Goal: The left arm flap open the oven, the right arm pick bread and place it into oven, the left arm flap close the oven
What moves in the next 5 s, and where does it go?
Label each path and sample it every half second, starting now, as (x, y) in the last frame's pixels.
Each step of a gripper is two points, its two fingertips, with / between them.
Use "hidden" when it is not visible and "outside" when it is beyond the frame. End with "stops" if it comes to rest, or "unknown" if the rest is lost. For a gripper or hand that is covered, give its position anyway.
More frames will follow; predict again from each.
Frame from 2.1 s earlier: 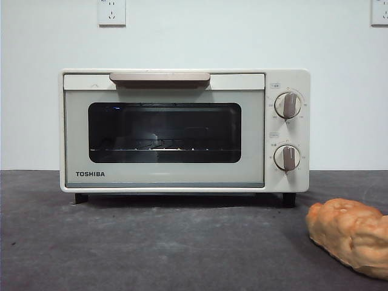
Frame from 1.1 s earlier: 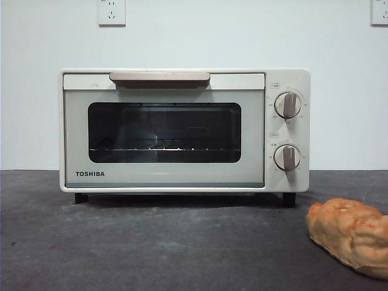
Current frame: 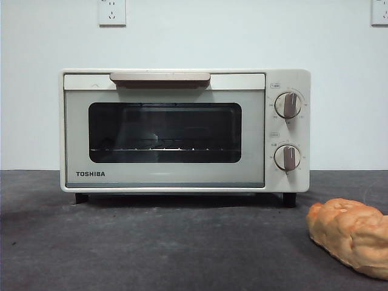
golden bread loaf: (354, 238) (354, 238) (354, 238) (354, 238) (354, 238) (354, 236) (356, 193) (361, 102) (366, 43) (367, 30) (368, 30)
left black gripper: outside outside outside outside outside outside outside (102, 18)/(106, 12) (131, 45)/(134, 40) (151, 65)/(154, 61) (163, 74)/(167, 70)
right black gripper: outside outside outside (344, 172)/(386, 179) (321, 213)/(378, 209) (323, 231)/(375, 215) (334, 188)/(373, 176) (341, 99)/(379, 89) (348, 40)/(385, 32) (351, 25)/(387, 19) (352, 26)/(387, 20)

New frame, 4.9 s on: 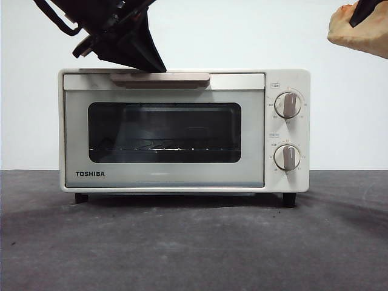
golden bread loaf: (368, 30) (369, 30) (369, 30) (369, 30) (369, 30) (369, 30) (359, 32) (231, 67) (185, 121) (176, 138) (174, 141)
oven door with glass window: (164, 130) (164, 130) (164, 130) (162, 130) (155, 155) (155, 204) stops
left black gripper: (162, 74)/(166, 70) (167, 74)/(170, 70) (168, 75)/(172, 71) (170, 78)/(175, 74) (142, 145)/(150, 140) (143, 133)/(150, 129) (56, 12)/(61, 7) outside outside outside outside
right black gripper: (352, 26)/(387, 19) (353, 27)/(387, 20) (353, 27)/(387, 20) (353, 27)/(387, 20) (353, 27)/(387, 20) (353, 27)/(387, 20) (343, 26)/(380, 22) (208, 50)/(246, 63) (177, 104)/(202, 114) (162, 120)/(201, 137) (157, 81)/(213, 109)

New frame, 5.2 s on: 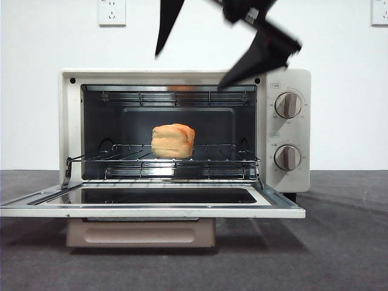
golden bread loaf: (173, 141) (173, 141) (173, 141) (173, 141) (173, 141) (175, 134) (177, 130) (178, 134) stops
oven door with glass window: (155, 204) (155, 204) (155, 204) (155, 204) (155, 204) (156, 173) (161, 135) (164, 130) stops
left black gripper: outside outside outside outside (17, 216)/(22, 210) (41, 204)/(46, 198) (59, 147)/(63, 141) (62, 115)/(65, 110) (39, 75)/(43, 70) (12, 33)/(17, 28) outside

